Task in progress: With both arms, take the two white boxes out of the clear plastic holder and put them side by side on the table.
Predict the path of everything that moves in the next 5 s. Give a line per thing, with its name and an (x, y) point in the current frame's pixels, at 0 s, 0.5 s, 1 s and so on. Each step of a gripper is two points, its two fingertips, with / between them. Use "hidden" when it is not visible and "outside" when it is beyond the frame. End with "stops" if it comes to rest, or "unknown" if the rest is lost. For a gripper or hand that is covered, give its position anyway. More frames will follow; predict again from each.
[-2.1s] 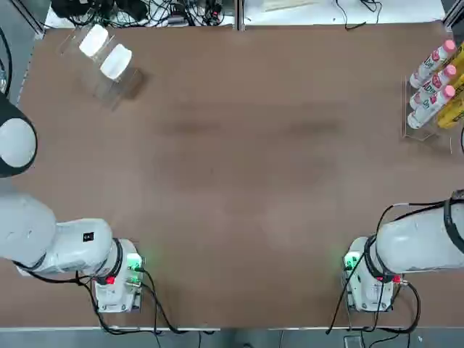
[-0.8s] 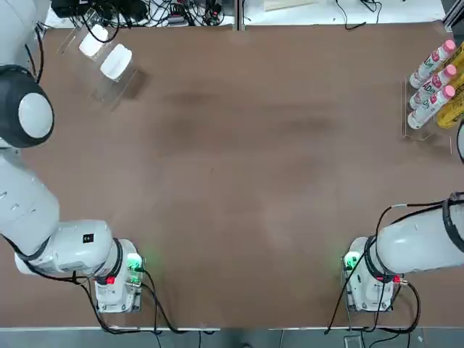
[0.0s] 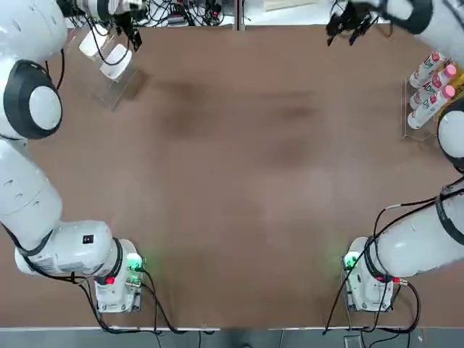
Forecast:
white box: (116, 62) (116, 62) (116, 62) (122, 61) (131, 59) (141, 58) (175, 72) (212, 95) (239, 118) (247, 125) (249, 124)
left gripper: (136, 51)/(118, 35) (133, 63)/(116, 47) (130, 75)/(113, 59) (134, 76)/(119, 61) (144, 69)/(129, 56) (153, 62)/(139, 50) (188, 73)/(172, 64) (226, 95)/(208, 88) (252, 119)/(234, 115) (261, 122)/(239, 118) (259, 100)/(236, 99)
right gripper: (328, 45)/(351, 44) (311, 63)/(326, 58) (293, 81)/(300, 71) (286, 88)/(290, 77) (286, 88)/(290, 77) (286, 88)/(290, 77) (287, 87)/(290, 76) (293, 84)/(297, 74) (303, 80)/(308, 70) stops

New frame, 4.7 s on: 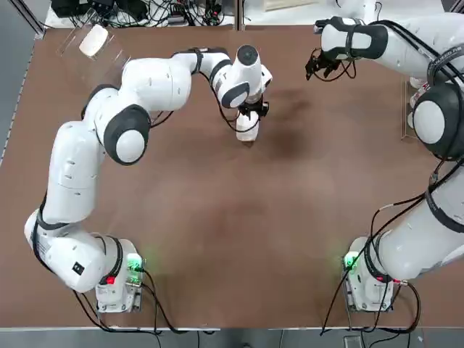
white box: (248, 124) (250, 123) (250, 123) (250, 123) (250, 123) (250, 123) (249, 123) (249, 121) (259, 103) (272, 78) (284, 56)
white box: (94, 41) (94, 41) hidden (94, 41) (94, 41) (94, 41) (94, 41) (93, 41) (93, 42) (113, 46) (138, 52)
left gripper: (263, 118)/(240, 115) (256, 88)/(233, 88) (203, 56)/(180, 55) (149, 40)/(126, 39) (111, 41)/(87, 32) (107, 45)/(85, 33) (109, 49)/(89, 35) (106, 50)/(89, 38) (102, 48)/(90, 38) (123, 51)/(110, 41) (148, 54)/(136, 46)
right gripper: (307, 80)/(311, 70) (304, 80)/(308, 70) (280, 90)/(284, 78) (260, 109)/(262, 94) (250, 122)/(252, 106) (249, 126)/(251, 109) (250, 126)/(252, 111) (251, 122)/(254, 109) (261, 102)/(263, 88) (276, 80)/(276, 66) (290, 64)/(287, 48)

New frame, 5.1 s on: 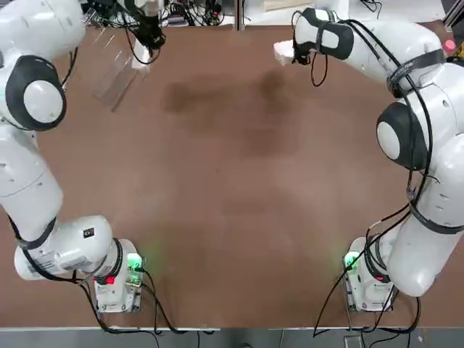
white box: (286, 52) (288, 51) (287, 50) (283, 51) (282, 55) (280, 59) stops
white box: (143, 53) (186, 83) (220, 109) (235, 124) (241, 126) stops
left gripper: (153, 55)/(141, 46) (196, 83)/(183, 75) (230, 108)/(215, 101) (245, 122)/(229, 117) (251, 117)/(231, 115) (244, 82)/(222, 87) (204, 42)/(182, 49) (171, 35)/(148, 41) (135, 20)/(111, 21) (118, 22)/(93, 25) (115, 25)/(90, 28)
right gripper: (293, 61)/(289, 45) (290, 61)/(289, 43) (287, 61)/(287, 42) (284, 62)/(284, 43) (283, 66)/(283, 46) (282, 69)/(282, 49) (281, 70)/(281, 50) (281, 71)/(281, 49) (281, 72)/(281, 45) (281, 68)/(281, 41) (280, 63)/(280, 38)

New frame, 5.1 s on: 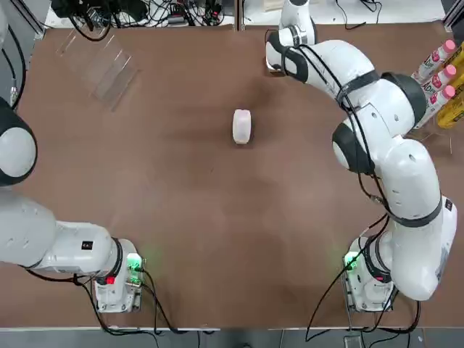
white box: (241, 126) (241, 126) (241, 126) (241, 126) (241, 126) (241, 126) (241, 126) (238, 125) (242, 112) (273, 80) hidden
left gripper: (115, 25)/(91, 29) (116, 25)/(91, 29) (119, 27)/(94, 31) (117, 22)/(94, 25) (117, 22)/(93, 25) (108, 21)/(84, 21) (106, 20)/(82, 20) (105, 18)/(81, 18) (103, 16)/(79, 16) stops
right gripper: (279, 62)/(279, 38) (259, 81)/(261, 58) (245, 107)/(247, 86) (244, 109)/(246, 91) (242, 120)/(243, 102) (239, 128)/(241, 110) (238, 128)/(240, 113) (239, 126)/(241, 112) (248, 113)/(247, 98) (280, 85)/(280, 68) (300, 70)/(301, 53)

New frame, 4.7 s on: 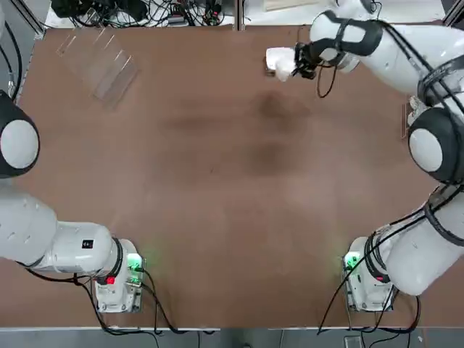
white box: (287, 66) hidden hidden hidden (315, 54) (313, 55) (311, 57) (309, 58) stops
right gripper: (294, 72)/(296, 55) (304, 68)/(304, 51) (314, 64)/(312, 47) (320, 62)/(318, 44) (315, 65)/(315, 46) (313, 65)/(312, 46) (311, 67)/(311, 48) (310, 68)/(310, 49) (309, 70)/(309, 49) (311, 71)/(310, 47) (316, 70)/(312, 46)

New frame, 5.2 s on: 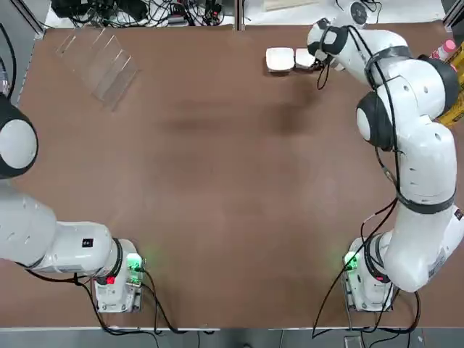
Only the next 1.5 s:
right gripper: (318, 70)/(313, 46) (328, 60)/(320, 38) (346, 47)/(328, 36) (356, 35)/(334, 30)

